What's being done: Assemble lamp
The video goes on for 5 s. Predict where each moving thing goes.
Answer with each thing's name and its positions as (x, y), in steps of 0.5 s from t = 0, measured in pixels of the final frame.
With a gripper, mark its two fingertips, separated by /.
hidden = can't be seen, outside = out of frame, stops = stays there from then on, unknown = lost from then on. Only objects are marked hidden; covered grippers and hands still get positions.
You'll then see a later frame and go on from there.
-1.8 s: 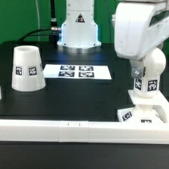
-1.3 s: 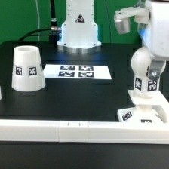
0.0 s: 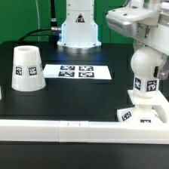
white lamp base: (143, 113) (142, 112) (141, 110) stops
gripper: (158, 75)/(141, 64) (150, 75)/(149, 65) (140, 73)/(158, 66) (137, 71)/(163, 67) (134, 69)/(165, 69) (133, 68)/(164, 71) (136, 65)/(163, 73) (141, 65)/(158, 74) (139, 63)/(166, 72) (134, 65)/outside (132, 65)/outside

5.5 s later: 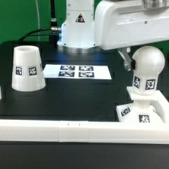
white lamp bulb: (147, 70) (147, 70) (147, 70) (147, 70) (147, 70) (146, 71) (142, 71) stops
white lamp base: (142, 109) (142, 109) (142, 109) (142, 109) (142, 109) (141, 110) (138, 110) stops
gripper: (134, 68)/(167, 62) (136, 71)/(161, 61) (147, 72)/(155, 61) (154, 73)/(148, 61) (159, 73)/(139, 62) (154, 73)/(137, 64) (146, 73)/(133, 63) (136, 73)/(139, 64) (131, 72)/(145, 65) (127, 70)/(151, 66) (125, 68)/(157, 68)

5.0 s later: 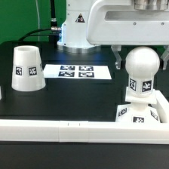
gripper: (125, 68)/(157, 68) (127, 66)/(158, 70) (132, 65)/(158, 71) (129, 64)/(162, 72) (126, 67)/(165, 68) (116, 58)/(153, 57) (91, 57)/(125, 56) (89, 57)/(123, 56) (45, 47)/(76, 44) (43, 47)/(74, 44) (26, 43)/(55, 40)

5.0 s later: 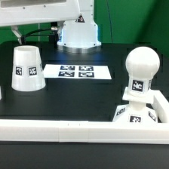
white lamp shade: (28, 69) (28, 69) (28, 69) (30, 69) (30, 68) (40, 64) (66, 54) (89, 42) (95, 36) (110, 27) (134, 25)
gripper: (26, 43)/(55, 40) (27, 46)/(56, 43) (28, 53)/(55, 51) (33, 54)/(49, 53) (40, 54)/(41, 54) (40, 54)/(42, 54) (77, 49)/(78, 48) (106, 22)/(108, 21) (106, 22)/(108, 21) outside outside

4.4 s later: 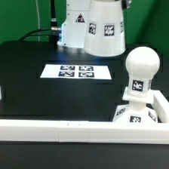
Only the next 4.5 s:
white lamp shade: (106, 27) (129, 25) (148, 28) (148, 38) (145, 48) (142, 57) (143, 65) (143, 71) (144, 73) (144, 74)
gripper: (124, 6)/(126, 5) outside (167, 7)/outside (166, 18)/outside (163, 27)/(166, 27) (159, 37)/(162, 37) (159, 37)/(163, 37) (144, 31)/outside outside outside

